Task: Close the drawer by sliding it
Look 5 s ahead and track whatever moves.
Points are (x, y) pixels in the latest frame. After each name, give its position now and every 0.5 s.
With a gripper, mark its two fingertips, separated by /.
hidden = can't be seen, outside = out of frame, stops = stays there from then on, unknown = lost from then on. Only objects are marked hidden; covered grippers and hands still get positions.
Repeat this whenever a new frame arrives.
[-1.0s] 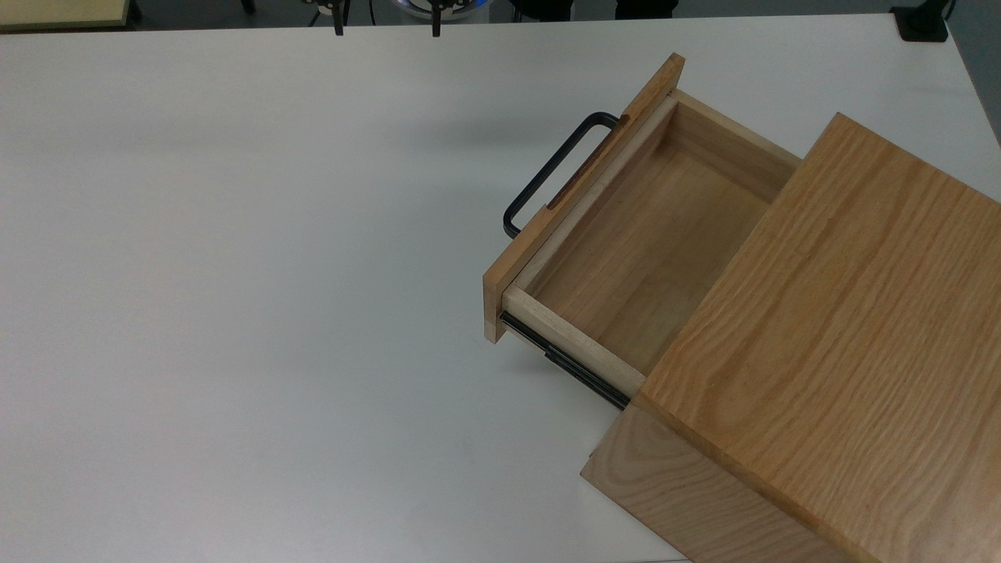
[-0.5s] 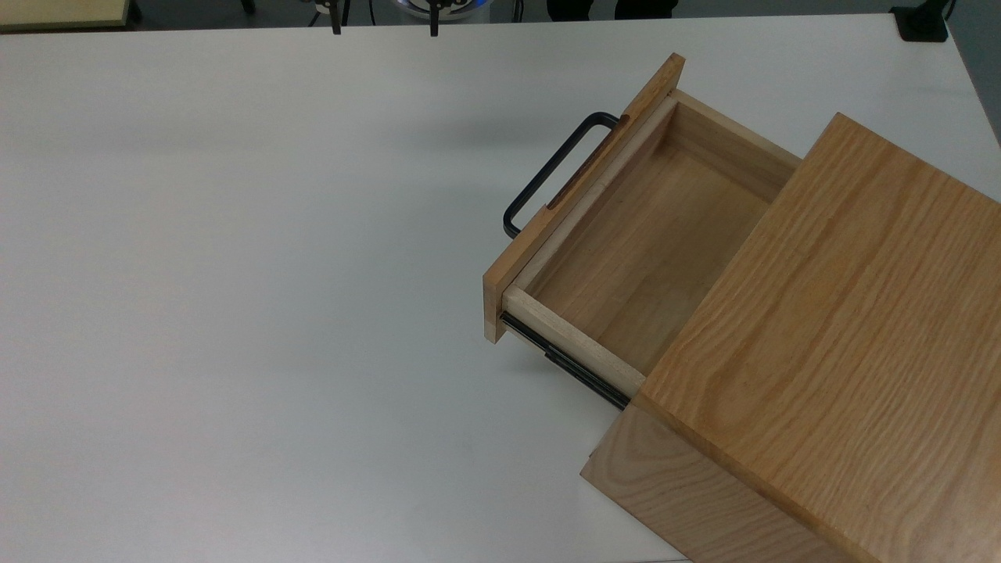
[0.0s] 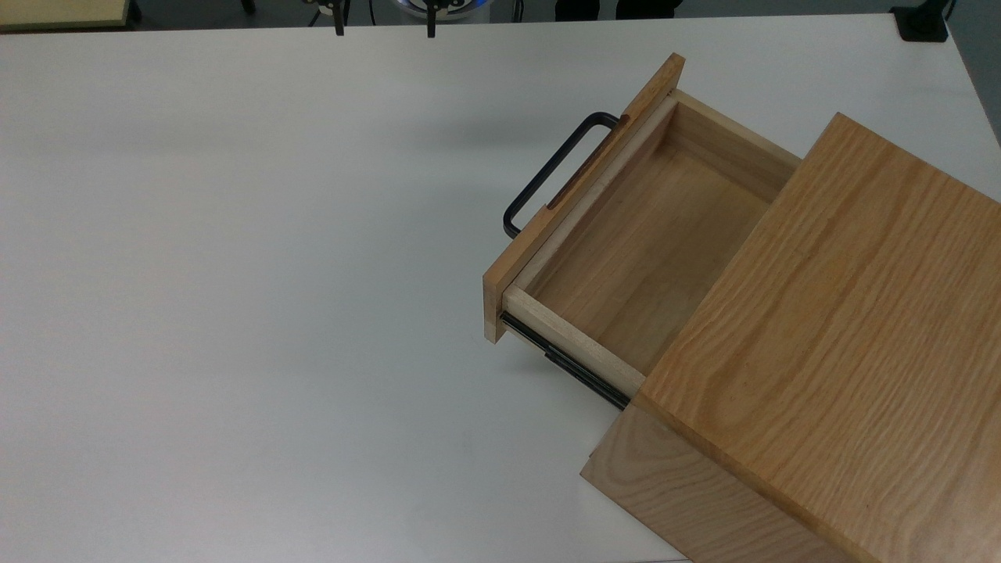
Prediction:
wooden drawer with black handle: (657, 244) (657, 244) (657, 244) (657, 244) (689, 264) (762, 310) (793, 330) stops
gripper: (347, 32)/(430, 35) (376, 42)/(404, 43) (416, 109)/(419, 109) (486, 166)/(489, 165) (566, 197)/(569, 196) (636, 247)/(639, 246) (682, 263)/(684, 262) (677, 263)/(678, 262) (540, 184)/(541, 184) (409, 71)/(412, 71) (368, 37)/(411, 37)

